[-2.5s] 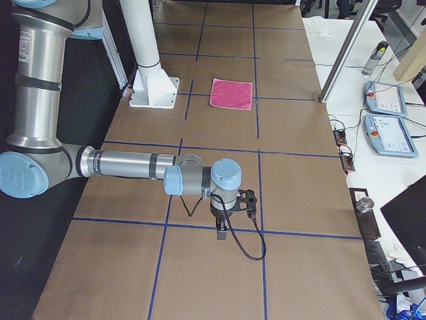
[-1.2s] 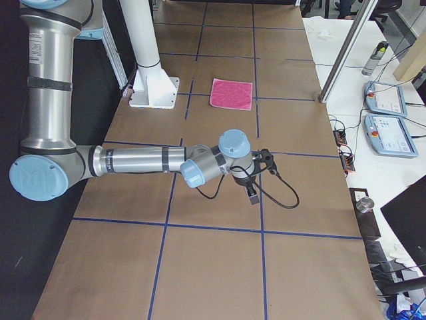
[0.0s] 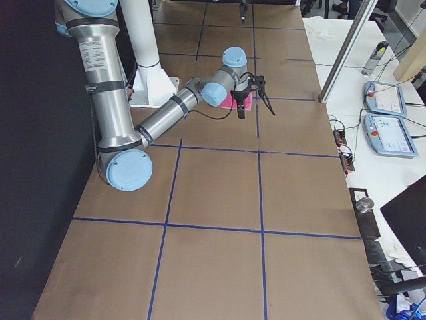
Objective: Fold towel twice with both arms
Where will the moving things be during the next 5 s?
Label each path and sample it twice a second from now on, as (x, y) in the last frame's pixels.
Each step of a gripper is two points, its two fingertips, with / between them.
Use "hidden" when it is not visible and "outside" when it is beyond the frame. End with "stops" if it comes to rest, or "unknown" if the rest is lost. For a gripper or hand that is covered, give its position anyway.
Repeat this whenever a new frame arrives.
robot's left gripper: (246, 18)/(243, 23) (234, 43)/(234, 50) (221, 60)/(220, 67) (220, 69)/(221, 75) (218, 73)/(219, 78) (216, 75)/(217, 80) (213, 77)/(214, 81) (213, 79)/(213, 82) stops
robot's right gripper: (243, 103)/(244, 119) (232, 91)/(231, 104) (221, 88)/(219, 100) (215, 90)/(212, 101) (213, 93)/(211, 102) (215, 95)/(213, 103) (215, 96)/(214, 103) stops

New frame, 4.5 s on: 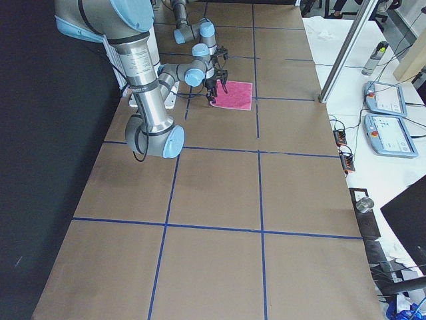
pink and grey towel: (232, 94) (232, 94) (232, 94) (232, 94) (230, 93) (226, 91) (222, 89) (219, 90) (220, 92) stops
robot's left gripper: (213, 81)/(213, 81) (213, 81)/(213, 81) (214, 80)/(214, 81) (214, 80)/(214, 80) (214, 80)/(214, 80) (212, 76)/(212, 76) (207, 63)/(207, 63) (212, 63)/(212, 63) (217, 69)/(217, 69) (220, 72)/(220, 72) (226, 74)/(226, 74)
robot's right gripper: (216, 97)/(214, 103) (216, 99)/(213, 105) (213, 99)/(210, 105) (212, 101)/(210, 105) (211, 103)/(211, 103) (210, 94)/(210, 94) (206, 85)/(206, 85) (207, 89)/(207, 89) (211, 95)/(211, 95) (215, 97)/(215, 97) (224, 97)/(224, 98)

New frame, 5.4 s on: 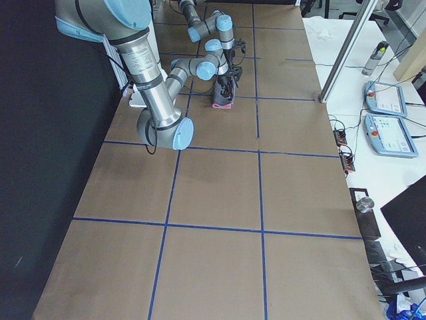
pink and grey towel: (224, 93) (224, 93) (224, 94) (224, 94) (224, 94) (224, 94) (224, 94) (224, 95) (224, 97) (224, 100) (224, 104)
robot's left gripper: (236, 72)/(237, 76) (238, 68)/(239, 76) (229, 70)/(230, 77) (219, 77)/(220, 83) (217, 79)/(218, 84) (217, 82)/(217, 82) (218, 82)/(218, 82) (219, 85)/(219, 85) (222, 93)/(222, 93) (220, 100)/(221, 100) (219, 102)/(219, 102)
robot's right gripper: (237, 97)/(235, 102) (241, 91)/(239, 102) (238, 94)/(238, 106) (236, 97)/(237, 110) (237, 98)/(237, 110) (237, 98)/(237, 111) (237, 98)/(237, 111) (237, 99)/(238, 111) (240, 103)/(241, 116) (241, 107)/(243, 120) (241, 107)/(243, 120)

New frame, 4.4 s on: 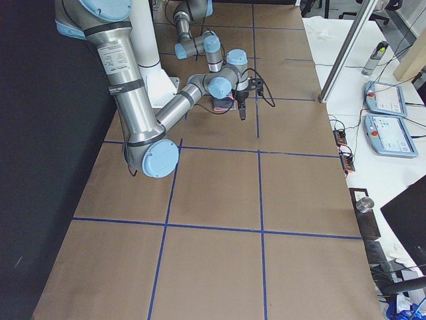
robot's left gripper: (221, 98)/(221, 98) (219, 102)/(219, 102) (221, 105)/(221, 106) (225, 99)/(226, 106) (232, 73)/(231, 82) (243, 41)/(238, 49) (248, 8)/(243, 14) outside/(236, 1) outside outside outside
robot's right gripper: (241, 106)/(243, 119) (241, 107)/(243, 120) (242, 107)/(243, 120) (243, 108)/(245, 122) (243, 121)/(246, 135) (242, 138)/(246, 154) (240, 166)/(246, 184) (223, 195)/(225, 216) (215, 206)/(213, 228) stops

